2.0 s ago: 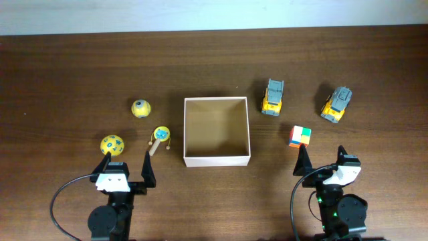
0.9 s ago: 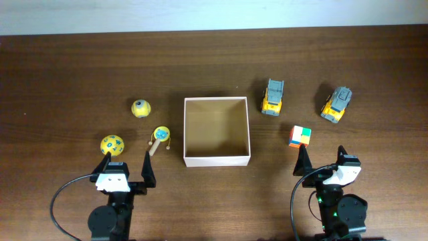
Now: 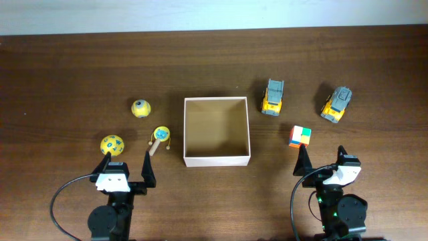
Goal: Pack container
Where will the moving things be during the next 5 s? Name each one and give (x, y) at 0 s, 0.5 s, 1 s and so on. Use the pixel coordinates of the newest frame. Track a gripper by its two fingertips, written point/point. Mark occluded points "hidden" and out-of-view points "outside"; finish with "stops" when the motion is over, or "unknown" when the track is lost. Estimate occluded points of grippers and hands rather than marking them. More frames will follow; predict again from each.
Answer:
robot's right gripper: (303, 145)/(336, 147) (303, 145)/(336, 147) (315, 142)/(353, 145) (312, 129)/(352, 133) (298, 130)/(334, 133) (295, 132)/(328, 141) (291, 132)/(323, 142) (289, 134)/(322, 136) (287, 132)/(319, 136) (284, 112)/(315, 115) (270, 108)/(299, 111)

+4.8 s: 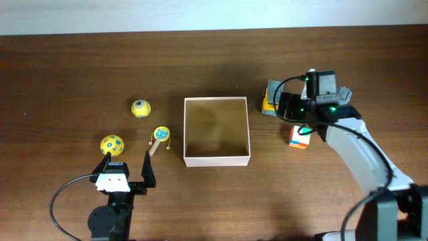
yellow and grey toy truck: (273, 98) (273, 98) (273, 98) (273, 98) (273, 98) (273, 98) (273, 98) (274, 97) (275, 96) (270, 93) (266, 89)
robot's right gripper: (281, 103)/(311, 107) (265, 110)/(294, 113) (261, 106)/(290, 110) (257, 105)/(285, 109) (257, 89)/(286, 94) (267, 88)/(296, 94) (264, 95)/(292, 99) (269, 96)/(286, 98) (272, 96)/(283, 97) (273, 90)/(285, 90) (275, 80)/(288, 79)

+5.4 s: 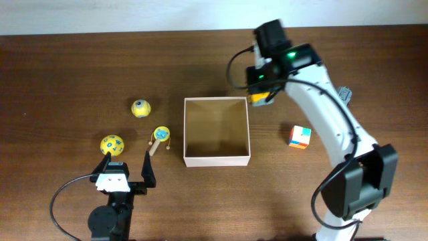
yellow and grey toy truck: (263, 86) (224, 105) (205, 115) (199, 117) (196, 117) (196, 120) stops
robot's right gripper: (248, 86)/(261, 84) (212, 103)/(225, 100) (196, 112)/(210, 109) (191, 113)/(204, 112) (190, 114)/(203, 114) (190, 117)/(204, 116) (188, 117)/(206, 116) (185, 112)/(205, 108) (200, 104)/(220, 102) (206, 110)/(226, 109) (214, 112)/(232, 111)

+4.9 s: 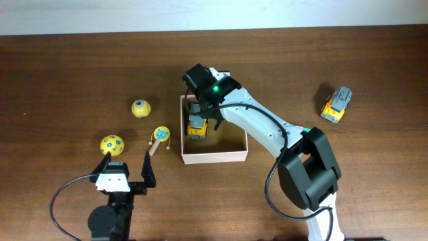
robot's right gripper: (212, 109)/(231, 108) (209, 112)/(227, 111) (202, 112)/(221, 111) (202, 116)/(220, 114) (200, 117)/(218, 114) (202, 118)/(220, 115) (207, 105)/(225, 101) (218, 105)/(237, 102) (220, 105)/(239, 102) (219, 95)/(239, 92) (276, 72)/(304, 75)

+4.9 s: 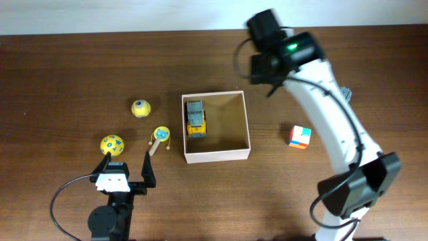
robot's right gripper: (261, 74)/(288, 75) (325, 71)/(356, 87) (329, 95)/(355, 113) (330, 88)/(353, 105) (327, 92)/(349, 108) (326, 91)/(348, 107) (324, 96)/(345, 111) (326, 97)/(343, 110) (326, 100)/(343, 111) (330, 96)/(344, 106) (330, 98)/(343, 106)

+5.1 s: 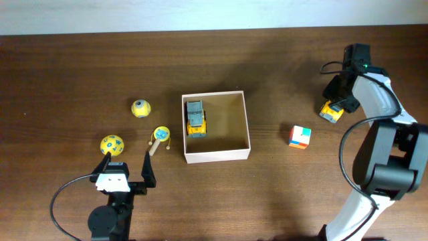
yellow and grey toy truck: (335, 104) (335, 104) (335, 104) (335, 104) (335, 104) (336, 103) (334, 97) (330, 87) (281, 91) (240, 103) (234, 104)
robot's right gripper: (331, 96)/(344, 105) (339, 88)/(353, 97) (336, 90)/(353, 101) (332, 95)/(348, 105) (329, 98)/(345, 108) (331, 99)/(342, 106) (332, 94)/(343, 101) (326, 77)/(339, 83) (265, 86)/(279, 88) (230, 102)/(244, 100) (226, 104)/(240, 103)

